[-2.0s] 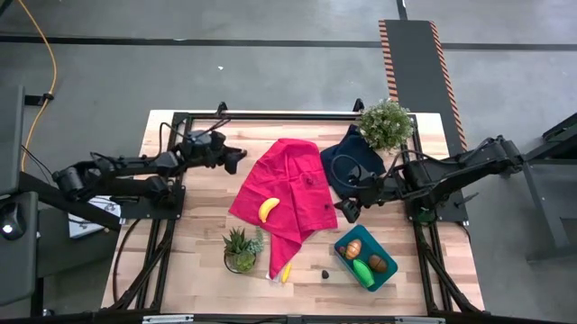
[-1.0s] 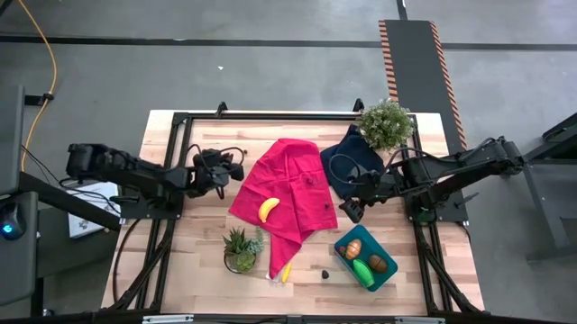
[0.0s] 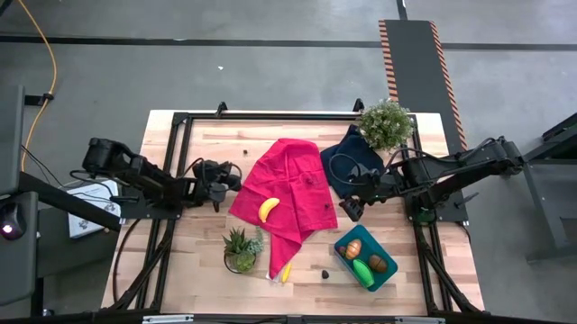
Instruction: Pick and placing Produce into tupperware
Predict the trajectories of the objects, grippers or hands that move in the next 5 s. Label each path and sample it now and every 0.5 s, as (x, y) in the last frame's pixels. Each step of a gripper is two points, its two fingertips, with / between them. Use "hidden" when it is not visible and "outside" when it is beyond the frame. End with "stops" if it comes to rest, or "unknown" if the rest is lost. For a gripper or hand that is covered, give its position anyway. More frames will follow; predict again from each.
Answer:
robot's left gripper: (229, 162)/(232, 163) (227, 163)/(232, 165) (229, 163)/(235, 166) (234, 159)/(238, 160) (239, 153)/(242, 154) (245, 153)/(248, 154) (242, 151)/(245, 152) (245, 150)/(248, 152) stops
robot's right gripper: (340, 204)/(348, 194) (340, 202)/(348, 192) (342, 199)/(351, 189) (342, 199)/(351, 189) (342, 198)/(351, 188) (341, 194)/(351, 185) (341, 194)/(351, 185) (341, 193)/(351, 184) stops

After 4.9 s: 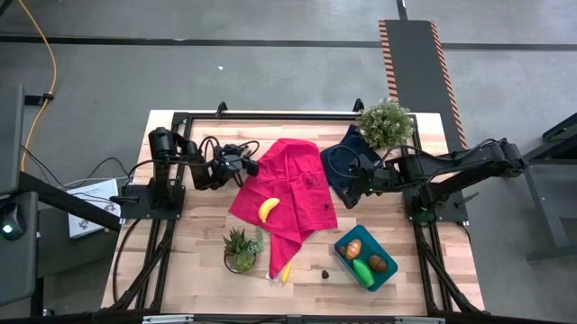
robot's left gripper: (244, 148)/(250, 151) (241, 146)/(248, 149) (243, 146)/(250, 149) (245, 145)/(253, 148) (244, 144)/(251, 147) (243, 145)/(250, 147) (245, 145)/(247, 146) (246, 146)/(247, 146) (246, 146)/(248, 146) (251, 146)/(252, 147) (257, 137)/(258, 138)

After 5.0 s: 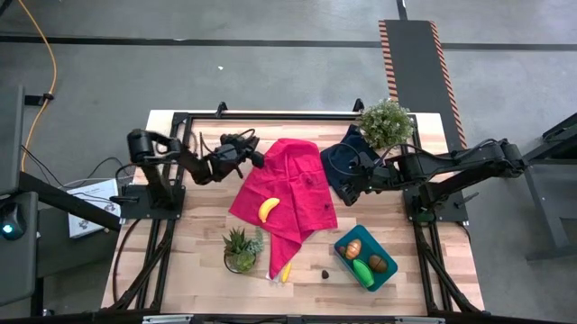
small dark purple grape: (258, 140) (260, 137) (257, 140) (256, 144) (263, 154) (274, 163) (283, 167) (287, 168) (291, 170) stops
robot's left gripper: (257, 137)/(258, 138) (259, 135)/(261, 136) (256, 139)/(257, 141) (257, 141)/(257, 143) (264, 154)/(264, 157) (278, 167)/(278, 170) (286, 167)/(286, 170) (288, 166)/(288, 169) (293, 168)/(293, 172) stops
robot's right gripper: (340, 187)/(350, 178) (336, 186)/(346, 178) (319, 186)/(328, 181) (312, 174)/(319, 177) (292, 170)/(294, 174) stops

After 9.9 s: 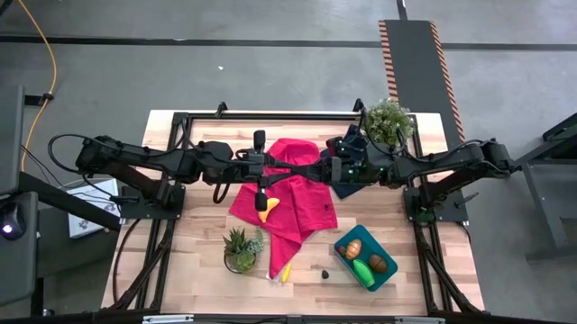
small dark purple grape: (297, 168) (296, 168) (296, 169) (296, 169) (303, 170) (315, 171) (329, 188) (343, 222) (349, 237) hidden hidden
robot's left gripper: (297, 167)/(298, 172) (297, 165)/(297, 174) (297, 161)/(298, 173) (296, 158)/(297, 171) (277, 161)/(278, 172) (262, 179)/(261, 188) (244, 184)/(242, 192) (238, 180)/(236, 188) stops
robot's right gripper: (292, 169)/(292, 169) (292, 168)/(292, 168) (292, 168)/(292, 168) (292, 170)/(292, 170) (293, 166)/(292, 166) (304, 166)/(303, 166) (330, 187)/(330, 186) (344, 222)/(345, 222) (353, 247)/(354, 246) (364, 257)/(365, 257) (367, 256)/(368, 256)

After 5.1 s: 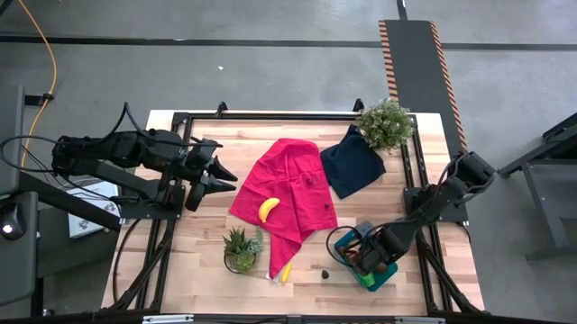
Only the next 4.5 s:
robot's right gripper: (368, 255)/(369, 255) (367, 255)/(368, 254) (364, 256)/(369, 253) (359, 257)/(364, 254) (334, 229)/(339, 225) (322, 195)/(326, 190) (318, 181)/(319, 175) (311, 181)/(311, 175) (308, 174)/(310, 168) (309, 182)/(312, 172)

